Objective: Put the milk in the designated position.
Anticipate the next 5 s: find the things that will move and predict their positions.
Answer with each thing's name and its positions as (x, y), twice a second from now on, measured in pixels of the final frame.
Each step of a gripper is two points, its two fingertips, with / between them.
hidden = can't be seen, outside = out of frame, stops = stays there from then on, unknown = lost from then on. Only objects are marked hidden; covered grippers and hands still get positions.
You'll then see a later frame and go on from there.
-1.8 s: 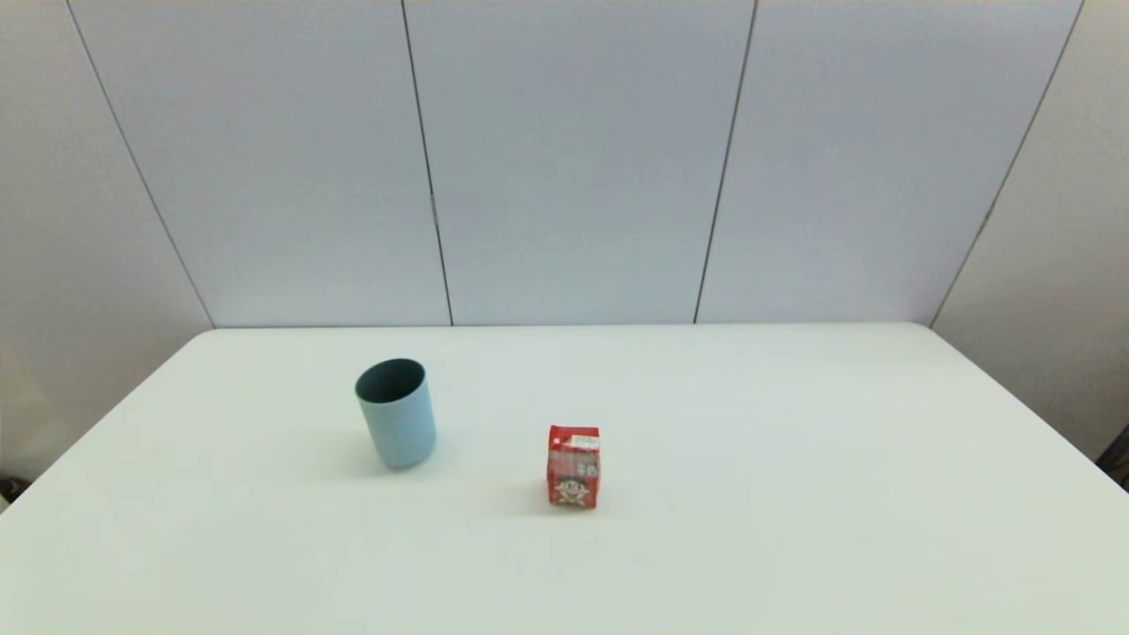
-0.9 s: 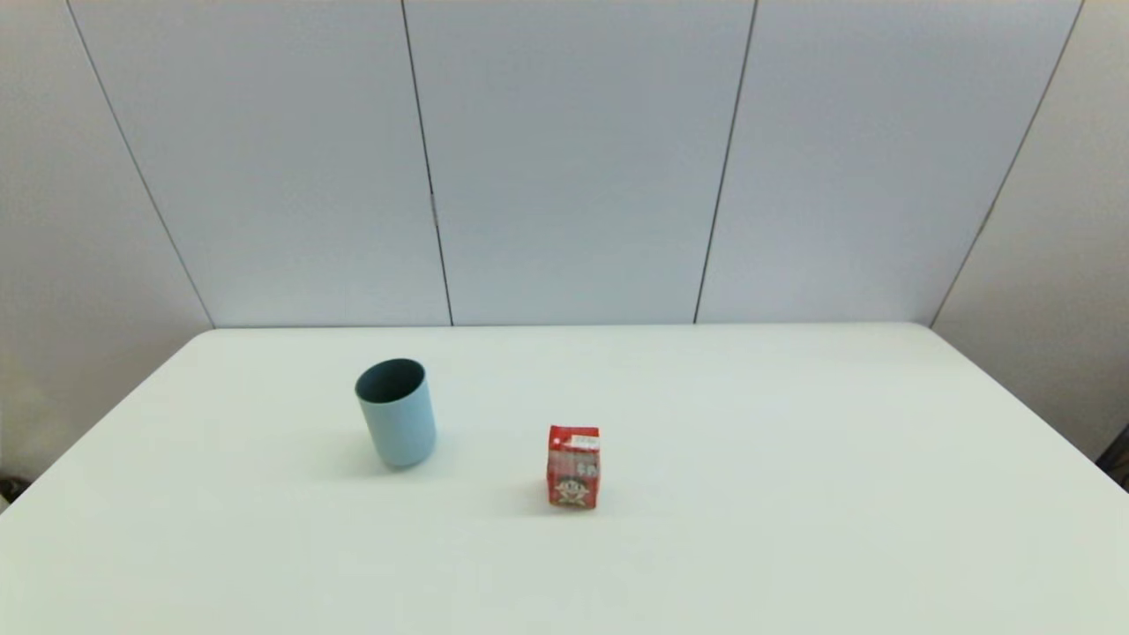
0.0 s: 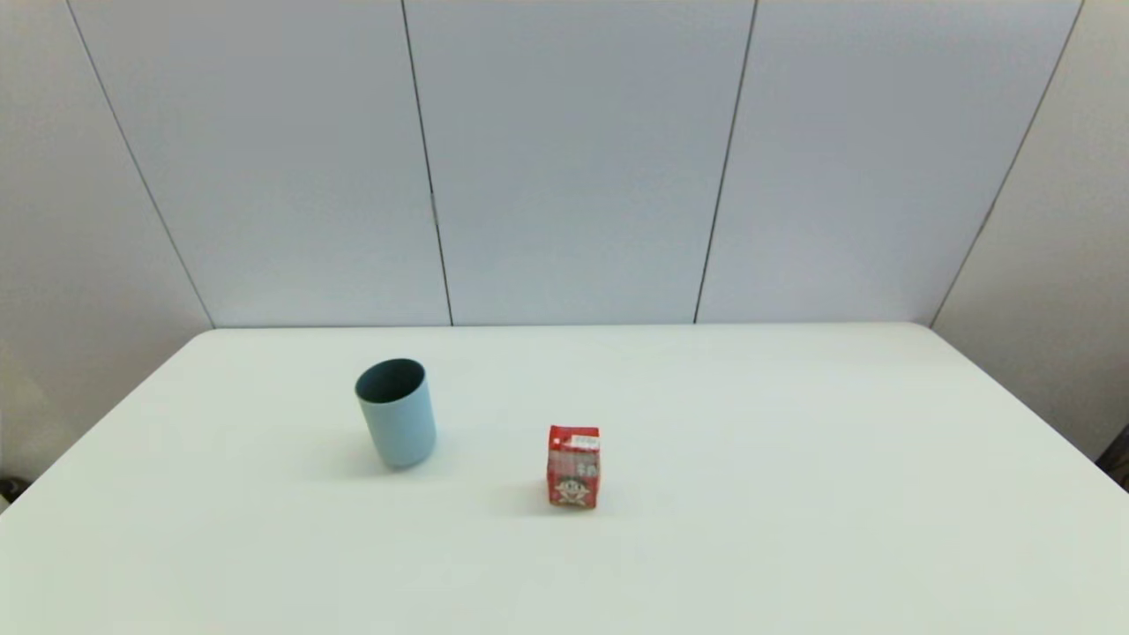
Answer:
robot's left gripper: outside (66, 452)/(172, 551) (289, 411)/(317, 561) (470, 430)/(482, 568) (541, 400)/(564, 495) (527, 402)/(554, 478) (532, 408)/(559, 482) (548, 423)/(574, 498) (557, 424)/(583, 499) (562, 435)/(579, 483) (567, 450)/(573, 466)

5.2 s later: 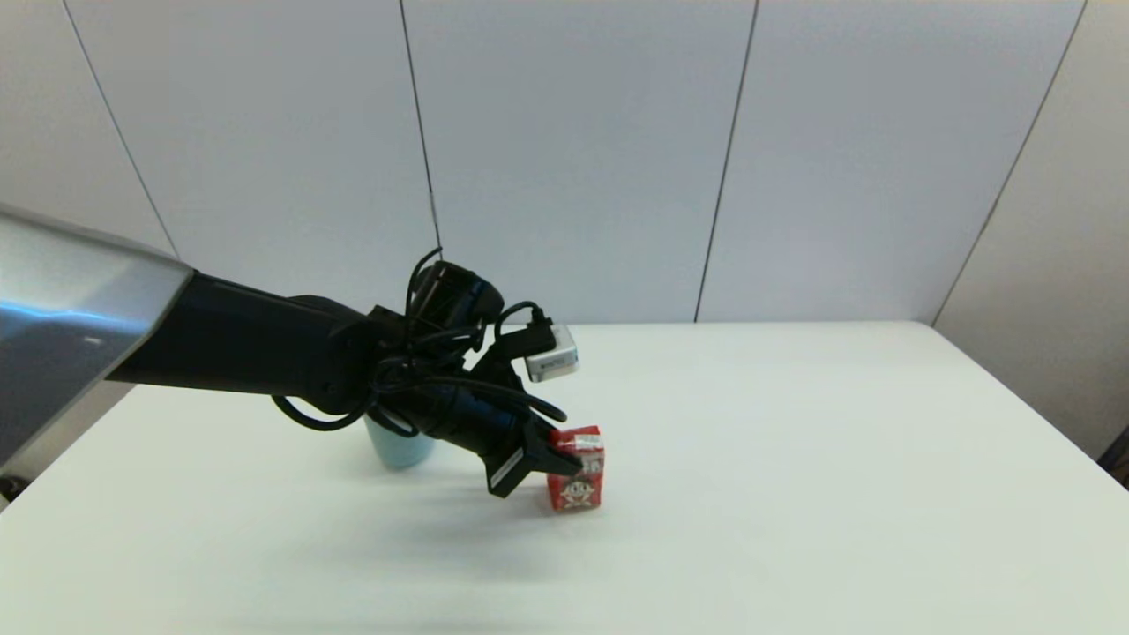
small red milk carton: (575, 469) (572, 438) (526, 335) (416, 236) (399, 293) (392, 319) (395, 334) (404, 344) (413, 353) stops
robot's left gripper: (567, 449)/(573, 465) (565, 421)/(572, 437) (511, 317)/(521, 330) (401, 220)/(411, 230) (390, 282)/(395, 293) (376, 321)/(378, 332) (392, 323)/(395, 333) (402, 338)/(404, 348) (410, 348)/(412, 358) (413, 348)/(418, 370) (412, 341)/(420, 377)

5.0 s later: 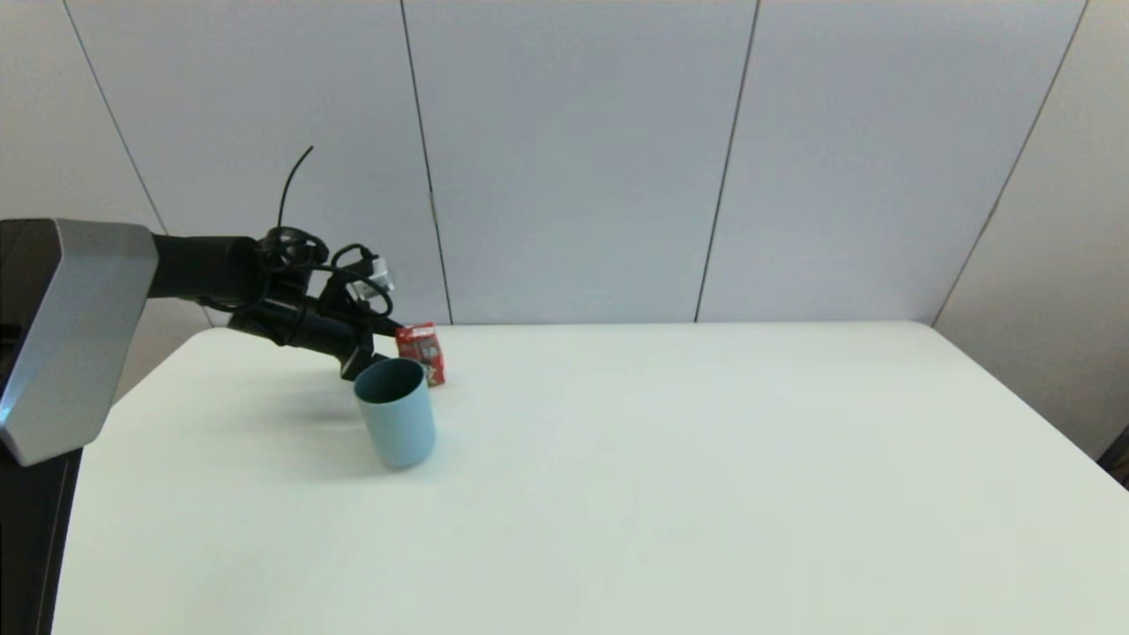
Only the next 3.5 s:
robot's left gripper: (412, 341)/(420, 377) (408, 316)/(420, 356) (400, 280)/(416, 320) (317, 224)/(355, 272) (36, 297)/(141, 364) outside outside outside

